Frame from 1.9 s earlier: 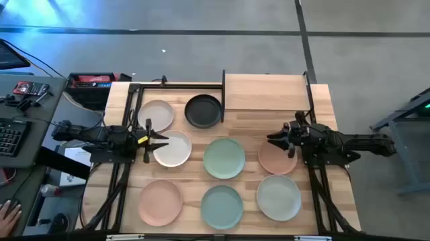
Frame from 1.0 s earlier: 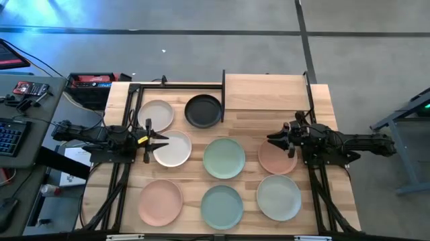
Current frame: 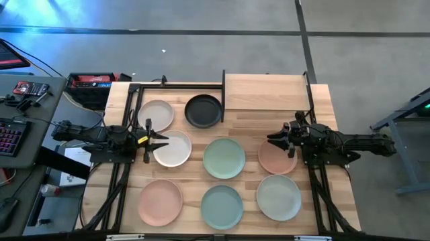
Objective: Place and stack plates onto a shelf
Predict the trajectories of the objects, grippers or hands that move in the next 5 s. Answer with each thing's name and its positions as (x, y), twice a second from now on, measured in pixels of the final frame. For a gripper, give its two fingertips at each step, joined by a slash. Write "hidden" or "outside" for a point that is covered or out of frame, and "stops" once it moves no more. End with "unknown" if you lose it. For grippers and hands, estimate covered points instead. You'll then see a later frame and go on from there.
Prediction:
robot's left gripper: (169, 139)/(169, 144) (169, 137)/(169, 142) (169, 137)/(169, 142) (169, 137)/(169, 142) (168, 133)/(169, 138) (166, 129)/(167, 133) (162, 120)/(163, 124) stops
robot's right gripper: (267, 140)/(267, 137) (267, 140)/(267, 137) (267, 140)/(267, 137) (267, 140)/(267, 136) (268, 131)/(268, 129) (272, 121)/(271, 120) (285, 107)/(284, 105) (258, 119)/(260, 119) (245, 155)/(248, 154) (248, 178)/(253, 177) (253, 188)/(258, 188)

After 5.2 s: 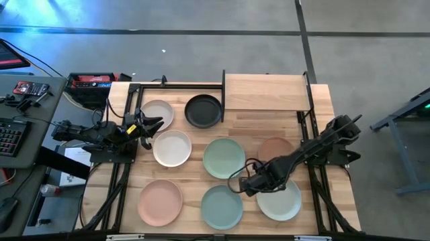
pale gray plate: (279, 197) (279, 198) (279, 198) (278, 199) (272, 200) (261, 194) (253, 181) (251, 140) (248, 100) (248, 84) (250, 86)
robot's left gripper: (163, 119)/(164, 122) (163, 119)/(164, 122) (163, 119)/(164, 122) (163, 119)/(164, 122) (163, 119)/(164, 123) (163, 119)/(164, 122) (163, 119)/(164, 122) (163, 119)/(164, 122) (163, 119)/(164, 122) (161, 115)/(162, 118) (159, 112)/(160, 114)
robot's right gripper: (253, 189)/(258, 189) (255, 192)/(260, 192) (255, 194)/(261, 194) (258, 196)/(258, 196) (249, 201)/(249, 201) (244, 192)/(244, 192) (236, 178)/(236, 178) (239, 146)/(239, 146) (238, 109)/(238, 109) (248, 98)/(248, 98) (248, 102)/(248, 102)

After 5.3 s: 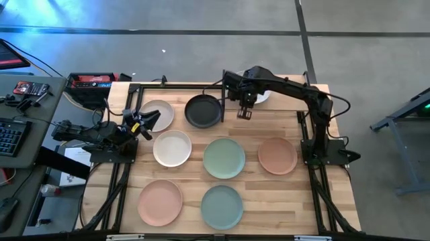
robot's left gripper: (159, 111)/(160, 114) (159, 111)/(160, 113) (158, 110)/(159, 112) (151, 99)/(153, 102) (175, 101)/(177, 105) (197, 120)/(197, 125) (203, 141)/(201, 145) (204, 155)/(201, 158) (207, 159)/(204, 162) (207, 159)/(204, 161) (204, 158)/(201, 160)
robot's right gripper: (246, 104)/(246, 104) (245, 104)/(245, 104) (245, 104)/(246, 100) (241, 95)/(243, 91) (237, 96)/(240, 93) (234, 107)/(238, 105) (233, 114)/(237, 112) stops

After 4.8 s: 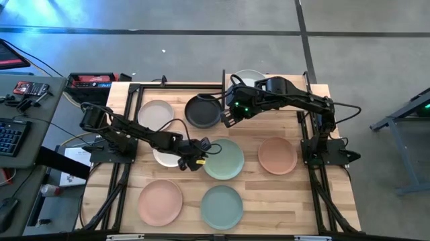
mint green plate: (223, 159) (220, 159) (220, 160) (221, 160) (221, 159) (218, 154) (213, 145) (212, 133) (212, 129) stops
robot's left gripper: (207, 157)/(204, 160) (205, 156)/(202, 158) (201, 157)/(198, 159) (201, 160)/(198, 163) (203, 162)/(200, 164) (201, 164)/(201, 165) (195, 157)/(195, 157) (196, 144)/(196, 144) (198, 140)/(198, 140) stops

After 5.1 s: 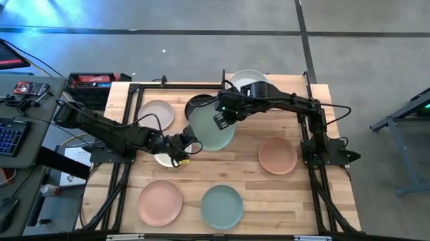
mint green plate: (212, 127) (212, 125) (213, 124) (213, 123) (215, 117) (224, 101) (238, 85) (248, 76) (250, 81) (251, 84) (250, 86)
robot's left gripper: (196, 140)/(196, 140) (197, 138)/(197, 138) (198, 136)/(198, 136) (199, 136)/(198, 138) (196, 129)/(196, 132) (192, 121)/(193, 124) (190, 117)/(191, 121) (188, 109)/(190, 113) (186, 103)/(188, 107) (184, 99)/(187, 103) (184, 99)/(187, 103)
robot's right gripper: (229, 116)/(233, 114) (230, 112)/(233, 111) (231, 113)/(231, 113) (231, 113)/(231, 113) (232, 107)/(232, 107) (241, 90)/(241, 90) (258, 69)/(258, 69) (265, 64)/(265, 64) (267, 71)/(267, 71) (267, 72)/(267, 72) (264, 73)/(267, 73)

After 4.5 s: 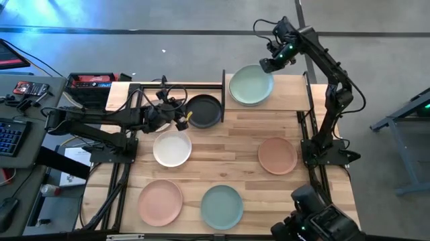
black plate: (203, 111) (203, 111) (203, 111) (203, 111) (203, 111) (203, 111) (201, 111) (198, 113) (197, 118) (201, 127) (202, 129)
robot's left gripper: (184, 99)/(187, 103) (184, 99)/(187, 103) (190, 107)/(192, 111) (198, 119)/(198, 123) (200, 125)/(200, 129) (199, 126)/(199, 129) (199, 128)/(199, 128) (195, 128)/(195, 128) (189, 137)/(189, 137) (190, 144)/(190, 144) (189, 146)/(189, 146)
robot's right gripper: (267, 72)/(267, 72) (264, 73)/(267, 73) (256, 75)/(259, 74) (245, 84)/(247, 82) (244, 88)/(246, 86) (244, 88)/(246, 86) (245, 87)/(247, 85) (243, 91)/(246, 89) (237, 99)/(241, 97) (230, 116)/(234, 114) (224, 127)/(228, 124)

